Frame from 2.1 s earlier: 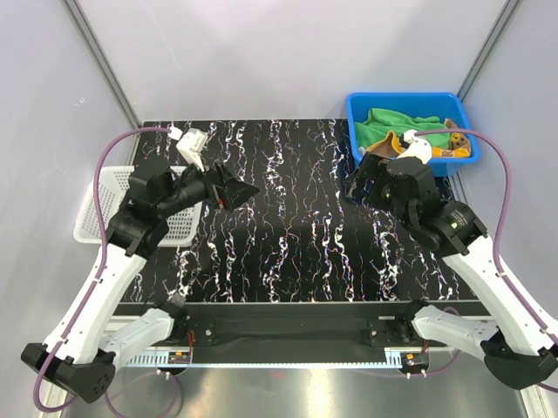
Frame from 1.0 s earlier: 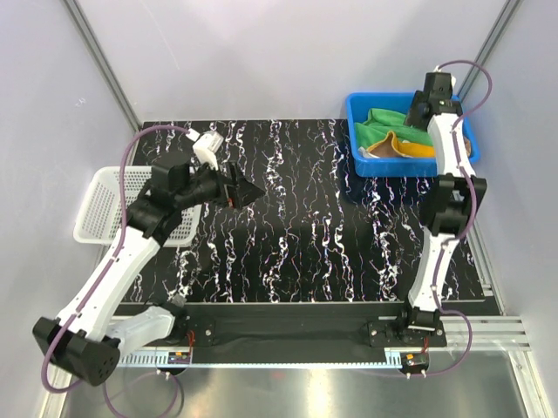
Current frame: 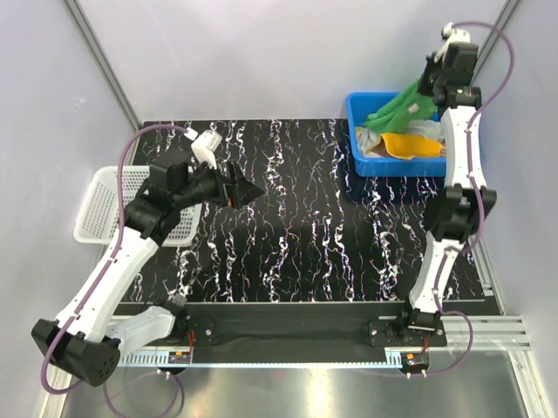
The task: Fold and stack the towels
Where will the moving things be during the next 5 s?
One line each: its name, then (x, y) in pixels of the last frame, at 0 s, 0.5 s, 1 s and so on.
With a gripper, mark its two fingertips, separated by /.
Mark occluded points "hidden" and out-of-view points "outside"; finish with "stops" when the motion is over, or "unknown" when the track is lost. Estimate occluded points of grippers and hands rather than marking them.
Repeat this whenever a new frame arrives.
green towel: (404, 110) (342, 182) (292, 241) (292, 241) (292, 243) (293, 251) (294, 260) stops
robot's left gripper: (241, 186)/(263, 191) (224, 181)/(250, 181) (230, 220)/(254, 218) (235, 196)/(255, 193) (251, 203)/(254, 202) (262, 229)/(262, 229) (252, 219)/(267, 218) (263, 235)/(275, 236) (256, 233)/(265, 234) (258, 239)/(267, 240) (265, 231)/(265, 231)
robot's right gripper: (419, 82)/(419, 82) (350, 125)/(350, 125) (335, 228)/(343, 230) (317, 180)/(325, 180) (325, 187)/(326, 187) (338, 213)/(338, 213) (335, 232)/(341, 233) (333, 225)/(338, 226) stops

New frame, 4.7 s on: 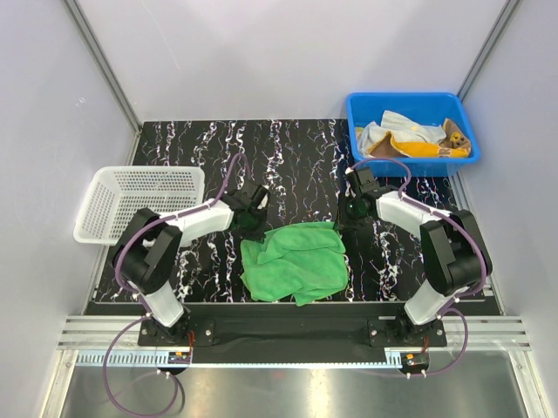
green towel: (295, 262) (293, 258) (292, 257) (292, 256) (291, 254) (292, 254) (295, 259) (293, 242) (289, 178) (295, 152) (302, 196)
robot's left gripper: (263, 241)/(263, 241) (257, 214)/(257, 214) (238, 209)/(238, 209) (238, 211)/(238, 211) (242, 204)/(242, 204) (242, 201)/(242, 201) (246, 243)/(246, 243) (248, 229)/(248, 229) (226, 96)/(226, 96) (230, 127)/(230, 127) (221, 124)/(221, 124)
robot's right gripper: (335, 229)/(339, 229) (334, 224)/(339, 225) (322, 208)/(328, 208) (318, 217)/(325, 218) (316, 206)/(316, 206) (319, 194)/(323, 194) (314, 218)/(322, 219) (316, 198)/(316, 198) (325, 100)/(325, 100) (351, 126)/(351, 126) (384, 137)/(384, 137)

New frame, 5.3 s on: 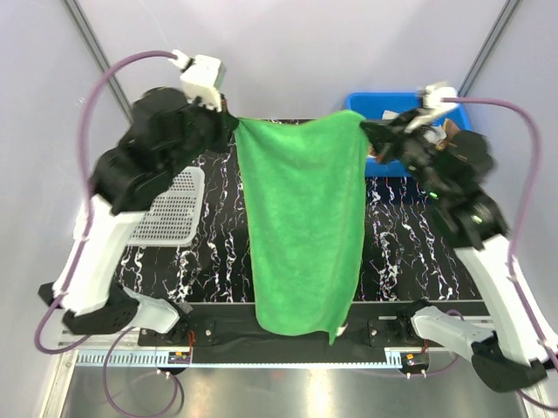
green towel: (303, 218) (288, 196) (293, 195) (292, 216) (293, 221) (294, 224) stops
robot's left gripper: (236, 118)/(236, 118) (242, 114)/(242, 114) (247, 134)/(247, 134) (249, 167)/(249, 167) (251, 221)/(251, 221) (241, 228)/(251, 232) (245, 237)/(256, 238) (247, 246)/(247, 246) (243, 247)/(243, 247) stops
robot's right gripper: (362, 121)/(362, 121) (332, 125)/(332, 125) (325, 125)/(325, 125) (335, 171)/(335, 171) (334, 224)/(334, 224) (336, 229)/(342, 231) (325, 231)/(329, 231) (332, 243)/(332, 243) (325, 231)/(333, 232) (324, 238)/(329, 238) (330, 253)/(334, 253)

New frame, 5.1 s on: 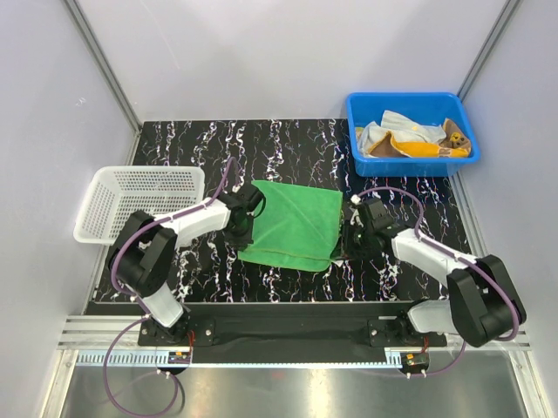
green towel: (291, 226) (290, 228) (289, 229) (289, 230) (289, 231) (289, 231) (289, 231) (289, 231) (289, 232) (288, 239) (288, 245)
robot's left gripper: (242, 249)/(242, 249) (241, 253)/(241, 253) (241, 256)/(242, 256) (234, 256)/(243, 255) (240, 250)/(246, 249) (242, 252)/(246, 251) (243, 253)/(243, 253) (243, 249)/(243, 249) (236, 242)/(236, 242) (234, 264)/(234, 264) (239, 261)/(239, 261)
robot's right gripper: (332, 256)/(335, 257) (330, 258)/(335, 260) (330, 265)/(330, 265) (336, 270)/(338, 271) (337, 259)/(341, 261) (337, 261)/(338, 261) (338, 261)/(338, 261) (336, 254)/(336, 254) (337, 249)/(337, 249) (340, 272)/(340, 272) (340, 264)/(340, 264)

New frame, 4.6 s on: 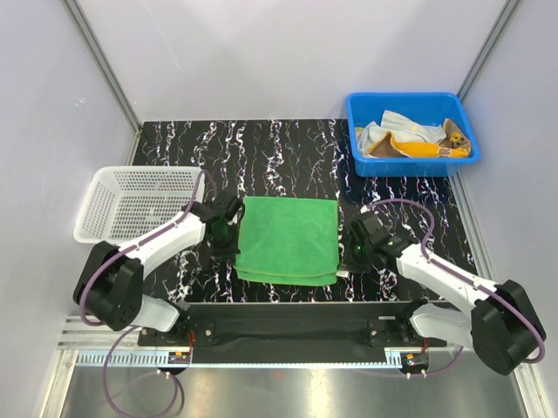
green towel: (288, 241) (288, 247) (287, 250) (286, 253) (286, 255) (286, 255) (286, 255) (286, 255) (286, 249) (287, 231) (288, 217)
robot's left gripper: (235, 262)/(235, 262) (234, 278)/(234, 278) (230, 277)/(230, 277) (228, 281)/(228, 281) (220, 270)/(238, 270) (229, 203)/(247, 207) (239, 205)/(252, 211) (241, 210)/(250, 214) (246, 208)/(246, 208) (243, 189)/(243, 189) (243, 173)/(243, 173)
robot's right gripper: (339, 267)/(339, 267) (343, 277)/(343, 277) (343, 282)/(343, 282) (343, 291)/(343, 291) (340, 282)/(349, 287) (324, 212)/(337, 211) (326, 212)/(332, 209) (330, 218)/(335, 216) (334, 217)/(334, 217) (336, 200)/(336, 200) (340, 181)/(340, 181)

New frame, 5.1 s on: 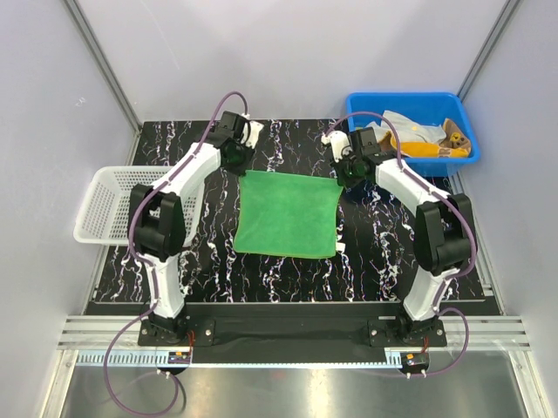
green towel: (288, 215) (285, 219) (283, 228) (283, 232) (283, 235) (290, 238) stops
robot's left gripper: (242, 173)/(242, 173) (237, 181)/(237, 181) (233, 197)/(233, 197) (232, 219)/(232, 219) (231, 225)/(231, 225) (219, 227)/(227, 229) (237, 240)/(246, 241) (243, 249)/(243, 249) (234, 241)/(247, 241) (236, 241)/(253, 240) (242, 242)/(251, 241)
robot's right gripper: (341, 183)/(341, 183) (338, 194)/(338, 194) (336, 209)/(336, 209) (336, 227)/(336, 227) (337, 231)/(337, 231) (341, 234)/(344, 232) (335, 229)/(338, 229) (340, 252)/(344, 252) (338, 243)/(342, 244) (330, 238)/(336, 238) (331, 235)/(337, 235)

